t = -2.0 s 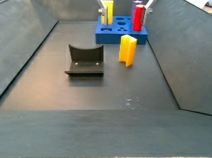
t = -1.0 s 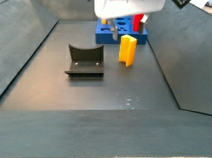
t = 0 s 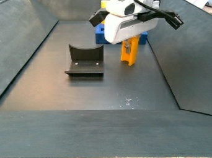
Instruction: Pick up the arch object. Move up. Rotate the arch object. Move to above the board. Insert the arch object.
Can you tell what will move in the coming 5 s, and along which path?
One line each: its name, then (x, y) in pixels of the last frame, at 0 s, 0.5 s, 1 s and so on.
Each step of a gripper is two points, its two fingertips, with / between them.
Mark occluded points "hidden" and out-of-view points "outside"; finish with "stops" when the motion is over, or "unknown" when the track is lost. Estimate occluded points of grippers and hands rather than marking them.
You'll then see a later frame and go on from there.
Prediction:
orange arch block: (130, 49) (130, 49) (129, 48) (130, 39) (136, 30) (143, 14) (149, 0) (149, 0) (149, 0) (148, 5) (146, 17)
gripper: (125, 54)/(135, 49) (126, 53)/(133, 50) (126, 53)/(133, 49) (127, 45)/(134, 42) (132, 35)/(140, 32) (140, 19)/(148, 16) outside outside outside outside (141, 17)/(154, 17)

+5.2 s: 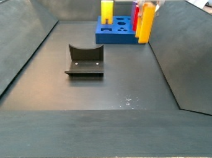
orange arch block: (145, 22) (141, 37) (140, 44) (139, 52) stops
gripper: (140, 25)/(152, 25) (137, 40)/(148, 40) (134, 52)/(145, 52) (128, 47)/(152, 47) (131, 31)/(157, 32) (131, 31)/(157, 34) (132, 29)/(156, 36) (135, 28)/(154, 38) (139, 28)/(150, 39) (141, 29)/(148, 40) (139, 41)/(144, 53)

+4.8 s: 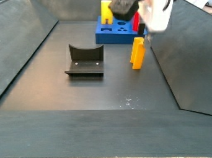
orange arch block: (138, 53) (138, 53) (145, 45) (153, 31) (161, 14) (167, 1) (168, 0) hidden hidden hidden hidden
gripper: (140, 35)/(146, 47) (139, 48)/(142, 55) (145, 41)/(148, 47) (153, 28)/(157, 33) (162, 10)/(166, 14) outside outside outside outside outside outside

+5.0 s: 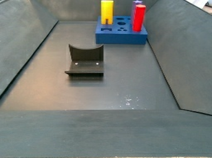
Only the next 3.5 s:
orange arch block: hidden hidden (108, 0) (109, 4) (109, 13) (107, 16) (106, 18) (107, 19)
gripper: outside outside outside (104, 4)/(113, 4) (104, 11)/(113, 12) (102, 13)/(111, 14) (102, 16)/(110, 16) (102, 16)/(111, 16)

